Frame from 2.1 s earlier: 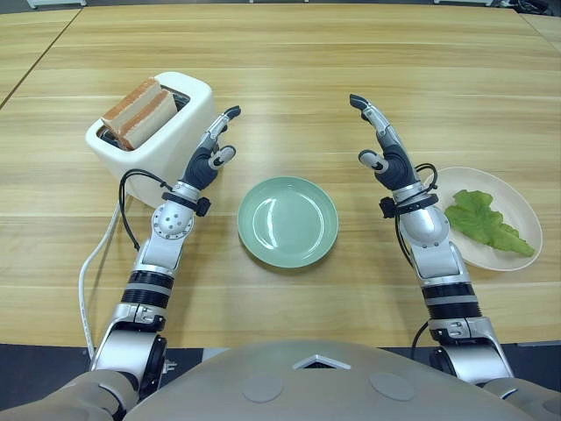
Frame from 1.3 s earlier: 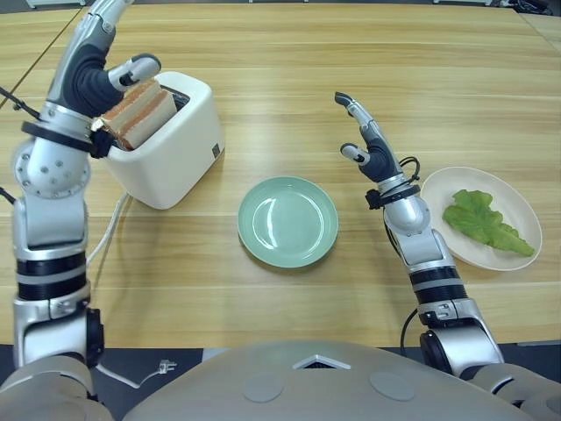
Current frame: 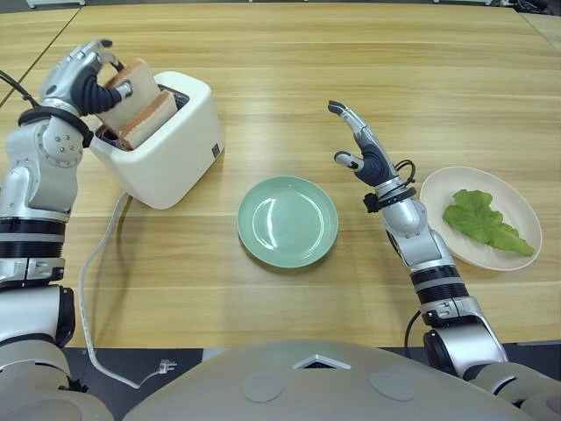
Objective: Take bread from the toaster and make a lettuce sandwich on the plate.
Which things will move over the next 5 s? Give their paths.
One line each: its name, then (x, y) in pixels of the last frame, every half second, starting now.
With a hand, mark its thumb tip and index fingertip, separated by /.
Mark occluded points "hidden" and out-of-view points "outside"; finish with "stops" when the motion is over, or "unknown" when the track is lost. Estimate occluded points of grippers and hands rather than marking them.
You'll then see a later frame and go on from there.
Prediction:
slice of bread: (130, 99) (193, 72) (280, 170) (298, 213) (286, 219) (280, 221) stops
slice of bread: (153, 126) hidden (150, 124) (150, 124) (149, 123) (149, 122) (150, 122) (150, 122) (147, 89) (144, 55) (177, 78)
green lettuce leaf: (485, 223) (485, 223) (485, 223) (485, 223) (485, 225) (438, 226) (361, 223) (283, 220) stops
left robot hand: (132, 86)/(122, 68) (172, 59)/(169, 46) (260, 153)/(263, 135) (283, 173)/(289, 175) (270, 142)/(277, 149) (252, 112)/(259, 113) (237, 84)/(244, 80) (223, 56)/(230, 47) (189, 46)/(187, 32) (155, 35)/(144, 17) (175, 65)/(164, 46)
right robot hand: (336, 157)/(329, 103) (354, 149)/(363, 91) (424, 173)/(448, 133) (461, 202)/(486, 179) (478, 210)/(486, 190) (442, 213)/(436, 192) (362, 215)/(351, 191) (283, 218)/(266, 190) (298, 200)/(283, 156) (314, 182)/(301, 122) (324, 169)/(315, 104)

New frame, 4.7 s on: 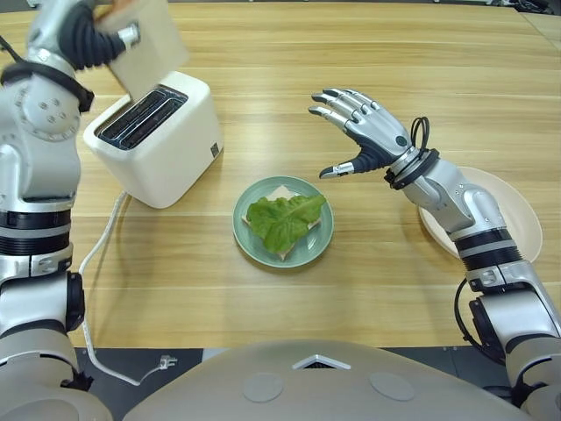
slice of bread: (143, 42) (201, 101) (258, 160) (289, 199) (280, 205) (278, 205) (276, 206) (274, 208) (272, 209) (272, 205) (272, 201)
left robot hand: (141, 31)/(127, 11) (197, 88)/(188, 69) (253, 145)/(249, 127) (283, 184)/(280, 166) (275, 191)/(269, 174) (274, 192)/(267, 175) (273, 192)/(266, 175) (272, 193)/(265, 177) (263, 154)/(258, 136) (242, 186)/(242, 174) (218, 238)/(223, 235)
right robot hand: (320, 175)/(309, 109) (326, 165)/(319, 101) (332, 155)/(329, 94) (339, 172)/(328, 110) (342, 226)/(308, 160) (332, 259)/(293, 201) (324, 282)/(280, 230) (315, 285)/(275, 234) (311, 282)/(273, 235) (312, 268)/(289, 239) (314, 250)/(308, 245)

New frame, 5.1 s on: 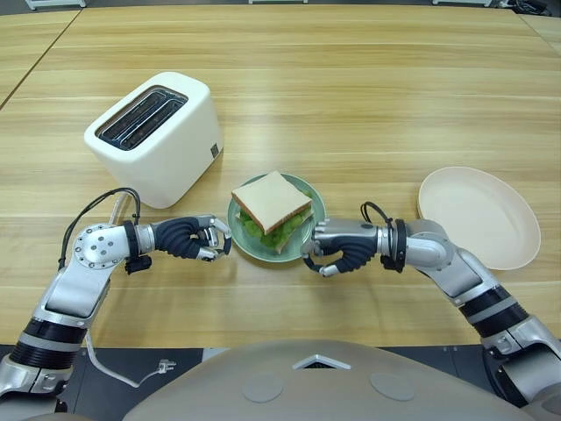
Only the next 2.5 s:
slice of bread: (277, 217) (279, 203) (280, 172) stops
slice of bread: (272, 201) (276, 189) (277, 157) stops
green lettuce leaf: (275, 216) (278, 203) (280, 171) stops
green plate: (276, 218) (280, 205) (281, 171) stops
left robot hand: (220, 255)/(225, 253) (240, 255)/(244, 253) (245, 209)/(249, 200) (217, 165)/(223, 126) (205, 141)/(211, 84) (214, 145)/(216, 89)
right robot hand: (321, 272)/(314, 268) (317, 268)/(311, 263) (315, 210)/(311, 196) (352, 167)/(343, 106) (367, 144)/(356, 58) (353, 150)/(342, 69)

